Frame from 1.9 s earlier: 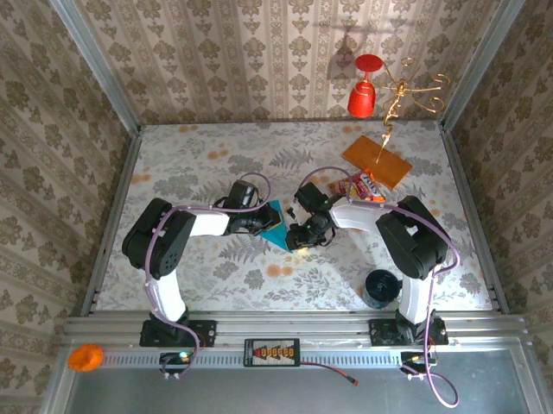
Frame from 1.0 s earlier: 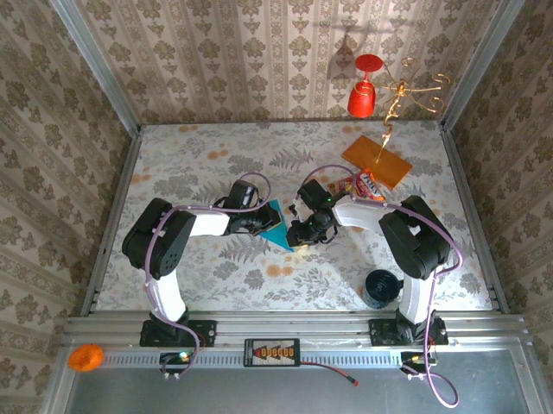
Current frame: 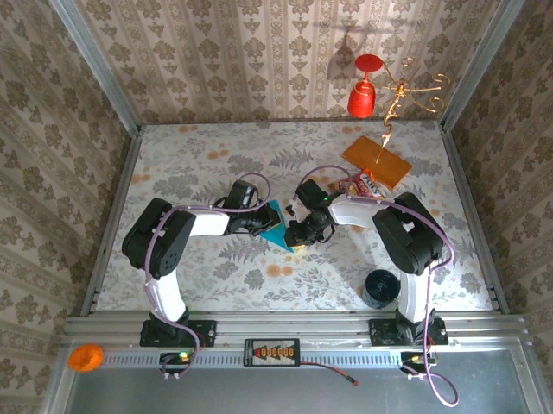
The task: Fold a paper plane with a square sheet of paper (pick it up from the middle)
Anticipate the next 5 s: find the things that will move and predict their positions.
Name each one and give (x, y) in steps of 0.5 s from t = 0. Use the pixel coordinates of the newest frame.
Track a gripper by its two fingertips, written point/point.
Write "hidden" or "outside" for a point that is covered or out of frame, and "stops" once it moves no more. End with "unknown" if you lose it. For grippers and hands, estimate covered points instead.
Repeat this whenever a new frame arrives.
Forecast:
robot's right gripper: (289, 245)/(293, 244) (290, 245)/(293, 245) (290, 245)/(293, 245) (290, 246)/(293, 245) (290, 246)/(293, 245) (290, 245)/(293, 245) (291, 232)/(297, 232) (280, 236)/(281, 236) stops

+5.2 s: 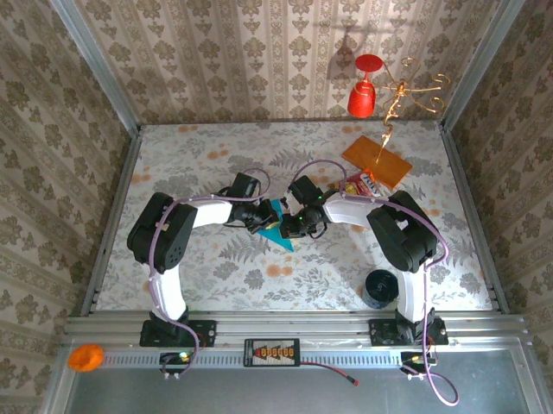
robot's left gripper: (277, 223)/(277, 223) (277, 223)/(277, 223) (277, 223)/(277, 223) (276, 223)/(276, 223) (276, 223)/(276, 223) (276, 223)/(277, 223) (277, 223)/(277, 223) (278, 218)/(278, 217) (282, 227)/(282, 226) (270, 219)/(270, 218) (248, 207)/(248, 207)
robot's right gripper: (284, 235)/(284, 235) (282, 236)/(283, 236) (283, 239)/(283, 239) (291, 246)/(291, 246) (300, 253)/(301, 253) (291, 239)/(291, 239) stops

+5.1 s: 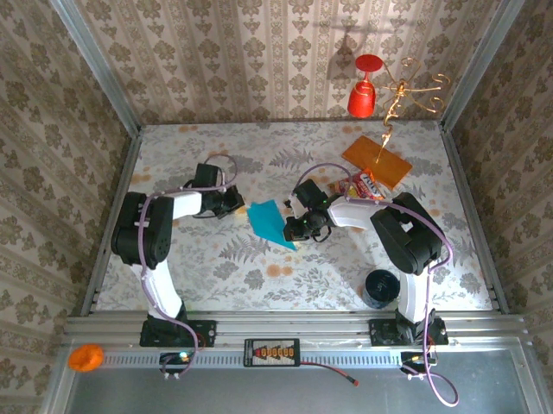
teal folded paper: (270, 223) (270, 223) (271, 223) (270, 223) (270, 223) (272, 222) (273, 222) (276, 215) (282, 186) (279, 179) (280, 178)
robot's left gripper: (243, 204)/(243, 204) (254, 194)/(255, 194) (280, 220)/(280, 220) (260, 206)/(261, 206) (238, 193)/(240, 192) (235, 208)/(249, 200) (239, 213)/(258, 203) (245, 206)/(263, 196) (272, 192)/(285, 186) (283, 189)/(291, 185) (286, 184)/(292, 182)
robot's right gripper: (290, 238)/(290, 238) (291, 238)/(291, 238) (292, 238)/(292, 238) (292, 235)/(292, 235) (291, 235)/(293, 235) (285, 207)/(295, 208) (282, 212)/(286, 211) (283, 204)/(284, 204) (289, 175)/(290, 176) (292, 167)/(292, 167) (292, 168)/(292, 168)

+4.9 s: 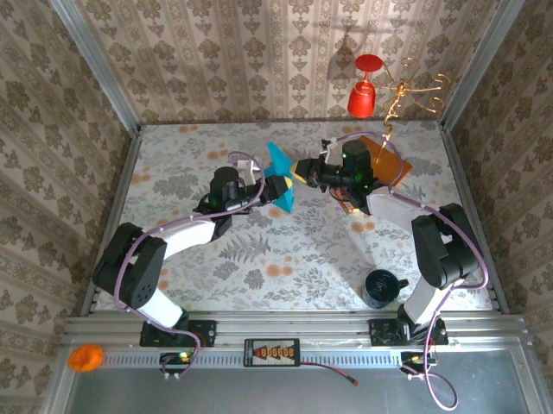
teal folded paper: (279, 178) (283, 177) (286, 172) (284, 172) (262, 184) (279, 198) (280, 200) (283, 205) (289, 215) (299, 220) (301, 223)
robot's left gripper: (286, 185)/(291, 182) (287, 183)/(291, 181) (286, 182)/(288, 181) (282, 182)/(285, 182) (270, 193)/(273, 195) (276, 211)/(278, 213) (277, 216)/(280, 220) (280, 217)/(284, 222) (298, 217)/(309, 225) (301, 218)/(315, 224) (282, 226)/(297, 226)
robot's right gripper: (291, 168)/(292, 168) (292, 166)/(293, 167) (297, 167)/(300, 172) (319, 163)/(325, 168) (340, 162)/(347, 167) (342, 165)/(350, 171) (345, 167)/(352, 174) (345, 167)/(352, 174) (346, 167)/(353, 173) (350, 166)/(359, 173) (349, 169)/(358, 178)

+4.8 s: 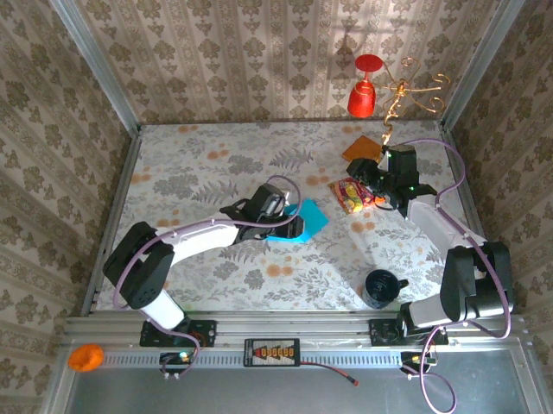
robot's left gripper: (285, 224)/(301, 226) (278, 225)/(294, 224) (276, 223)/(289, 220) stops
robot's right gripper: (351, 167)/(361, 175) (344, 173)/(353, 182) (339, 176)/(348, 184) (321, 191)/(330, 198) (311, 229)/(320, 236) (305, 233)/(312, 239) (303, 227)/(307, 232) (305, 229)/(310, 234) (303, 225)/(306, 230) stops

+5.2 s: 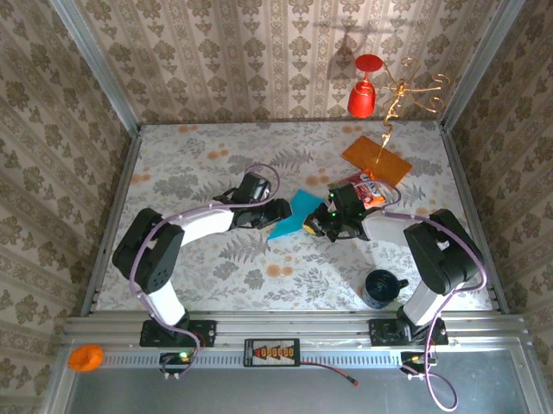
robot's left gripper: (275, 219)/(289, 213) (272, 218)/(295, 228) (283, 217)/(298, 233) (289, 217)/(297, 227) (291, 219)/(295, 224) (289, 221)/(290, 223) (293, 222)/(293, 222) (298, 228)/(298, 228) stops
robot's right gripper: (305, 225)/(305, 225) (307, 216)/(307, 216) (310, 212)/(310, 212) (310, 212)/(310, 212) (309, 209)/(313, 215) (323, 198)/(331, 209) (320, 203)/(333, 212) (317, 211)/(332, 218) (314, 218)/(330, 224) (311, 217)/(326, 221) (304, 216)/(322, 218)

